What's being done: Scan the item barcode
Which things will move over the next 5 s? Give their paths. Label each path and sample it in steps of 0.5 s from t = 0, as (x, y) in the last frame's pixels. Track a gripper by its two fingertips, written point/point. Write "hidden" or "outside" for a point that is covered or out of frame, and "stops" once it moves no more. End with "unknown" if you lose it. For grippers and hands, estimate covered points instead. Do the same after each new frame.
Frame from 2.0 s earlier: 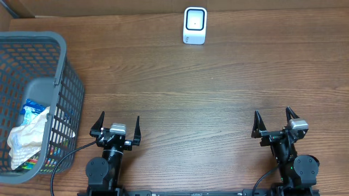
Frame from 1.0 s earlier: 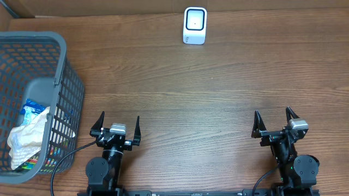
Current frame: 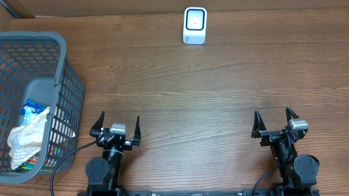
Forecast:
robot's left gripper: (105, 113)/(135, 117) (105, 113)/(135, 117) (105, 113)/(135, 117) (109, 112)/(139, 119) (105, 86)/(137, 99) (96, 44)/(132, 60) (100, 50)/(134, 63) (6, 126)/(25, 92) (10, 139)/(21, 109) (36, 146)/(44, 120) (40, 133)/(41, 132)
robot's right gripper: (257, 111)/(286, 108) (257, 111)/(286, 108) (258, 110)/(287, 107) (259, 109)/(289, 103) (267, 106)/(301, 97) (273, 66)/(310, 62) (254, 61)/(284, 59) (252, 65)/(281, 63) (245, 71)/(272, 70) (242, 74)/(268, 73) (242, 74)/(268, 72)

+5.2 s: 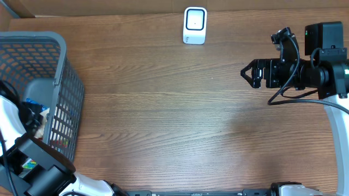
cream plastic pouch: (37, 132) (41, 119) (41, 120) (42, 120) (43, 115) (67, 98) (108, 78) (151, 89) (170, 107) (172, 112) (172, 112)
robot's left gripper: (39, 127)/(39, 127) (1, 87)/(6, 80) (23, 131)/(30, 102) (40, 134)/(42, 109) (44, 121)/(44, 120) (13, 85)/(13, 85) (77, 45)/(77, 45) (152, 81)/(152, 81) (173, 102)/(178, 102) (156, 84)/(178, 84) (66, 64)/(98, 49)

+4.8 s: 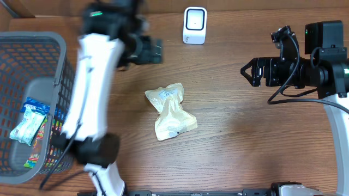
long blue snack pack: (46, 111) (46, 111) (46, 111) (46, 111) (46, 113) (48, 114) (47, 41) (139, 67) (213, 88) (215, 91) (217, 95)
robot's left gripper: (130, 64)/(160, 60) outside/(19, 74) (25, 119)/(37, 94) (52, 127)/(60, 110) (55, 122)/(59, 114) (68, 118)/(68, 117) (55, 54)/(55, 54) (165, 62)/(165, 62) (214, 100)/(215, 100) (201, 88)/(217, 87) (111, 40)/(130, 31)
robot's right gripper: (242, 72)/(268, 70) (242, 71)/(268, 70) (242, 71)/(268, 69) (242, 71)/(268, 69) (242, 71)/(268, 69) (242, 71)/(268, 69) (242, 71)/(268, 69) (242, 70)/(268, 69) (289, 61)/(315, 74) (289, 61)/(315, 75) (287, 62)/(312, 76)

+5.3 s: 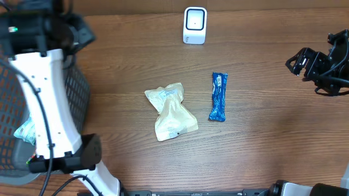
colourful Haribo bag: (52, 143) (52, 143) (52, 143) (52, 143) (52, 142) (48, 124) (43, 94) (96, 72) (121, 108) (128, 111) (133, 112)
robot's left gripper: (68, 50)/(86, 37) (22, 107)/(42, 81) (27, 144)/(41, 114) (48, 154)/(58, 127) (57, 148)/(61, 135) (65, 140)/(65, 140) (43, 101)/(43, 101) (94, 77)/(94, 77) (121, 108)/(121, 108) (127, 116)/(146, 101) (87, 76)/(115, 55)

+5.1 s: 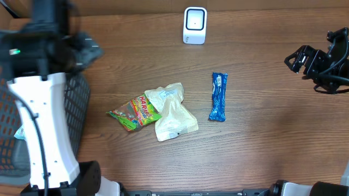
pale teal packet: (32, 124) (32, 124) (32, 124) hidden hidden (32, 124) (32, 124) (33, 124) (36, 121) (42, 114) (53, 102)
robot's left gripper: (63, 78)/(90, 53) (21, 108)/(40, 81) (33, 107)/(52, 85) (32, 122)/(50, 101) (35, 128)/(50, 108) (42, 118)/(42, 118) (39, 110)/(39, 109) (31, 115)/(46, 98) (42, 115)/(42, 115) (47, 94)/(47, 94) (14, 73)/(28, 60)

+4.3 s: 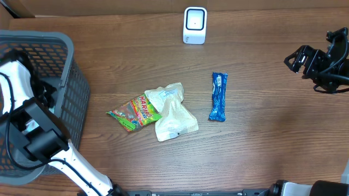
pale teal packet: (38, 119) (49, 107) (60, 95) (62, 93) (61, 93) (54, 81) (47, 65) (39, 50) (110, 47) (174, 64) (197, 85)
robot's left gripper: (49, 110)/(49, 109) (40, 66)/(40, 66) (19, 92)/(43, 69) (45, 93)/(69, 82) (52, 92)/(72, 84) (67, 100)/(68, 100) (44, 79)/(44, 79) (35, 72)/(36, 72) (121, 63)/(122, 63) (172, 86)/(173, 86) (202, 101)/(203, 101)

